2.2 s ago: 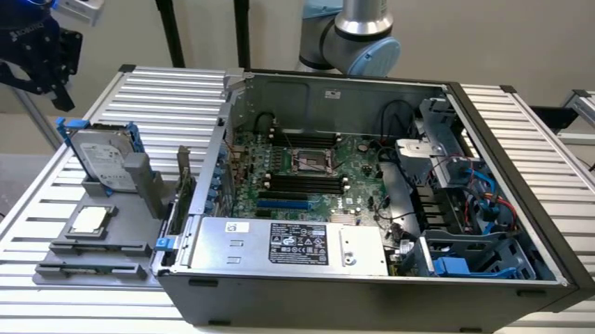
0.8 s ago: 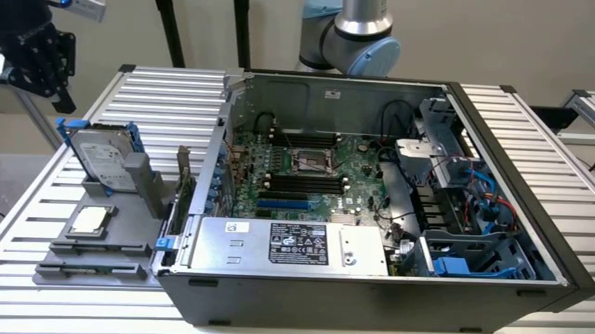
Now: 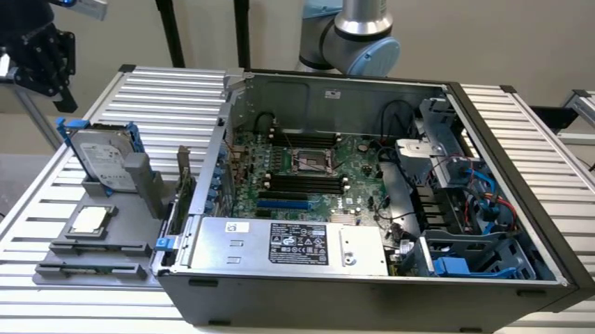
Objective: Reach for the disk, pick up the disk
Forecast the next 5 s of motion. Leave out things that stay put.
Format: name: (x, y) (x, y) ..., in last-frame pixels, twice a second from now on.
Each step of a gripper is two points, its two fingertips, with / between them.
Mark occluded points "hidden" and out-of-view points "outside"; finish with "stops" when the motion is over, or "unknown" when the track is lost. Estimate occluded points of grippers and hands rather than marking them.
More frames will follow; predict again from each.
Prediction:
black two-finger gripper: (68, 112)/(73, 108) (68, 116)/(76, 107) (67, 120)/(78, 107) (67, 124)/(80, 106) (67, 128)/(82, 106) (69, 132)/(85, 109) (71, 136)/(87, 114) (74, 140)/(90, 119) (76, 144)/(92, 123) (79, 149)/(94, 127) (79, 150)/(94, 129)

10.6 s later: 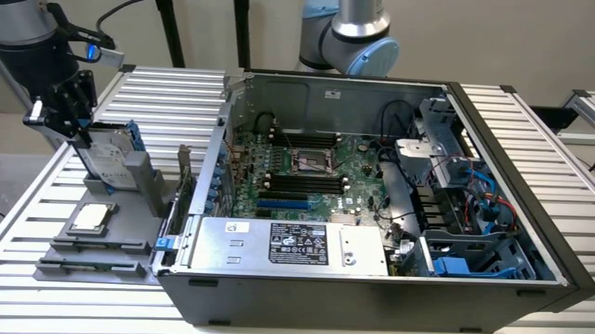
black two-finger gripper: (84, 148)/(91, 136) (83, 148)/(91, 137) (82, 150)/(89, 139) (82, 150)/(89, 139) (82, 150)/(89, 139) (83, 149)/(90, 138) (84, 147)/(91, 136) (84, 147)/(91, 136) (82, 143)/(89, 132) (79, 140)/(87, 128) (76, 135)/(84, 124)

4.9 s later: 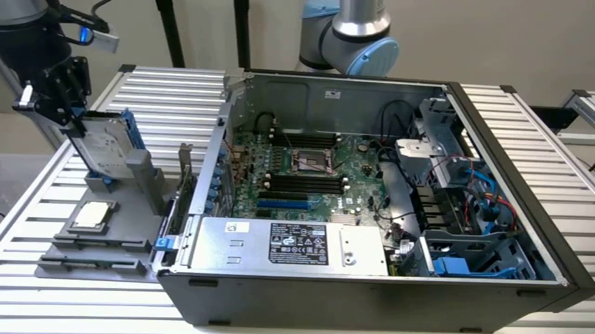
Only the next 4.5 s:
hard disk in blue caddy: (107, 148) (104, 140) (101, 129) (98, 117) (97, 103) (97, 90) (101, 78) (105, 66) (111, 58) (113, 54)
black two-finger gripper: (77, 136)/(85, 125) (72, 128)/(79, 117) (66, 116)/(73, 105) (60, 103)/(67, 92) (60, 88)/(67, 77) (60, 73)/(68, 62) (64, 60)/(71, 49) (67, 46)/(75, 36) (73, 38)/(80, 27) (76, 34)/(84, 24)

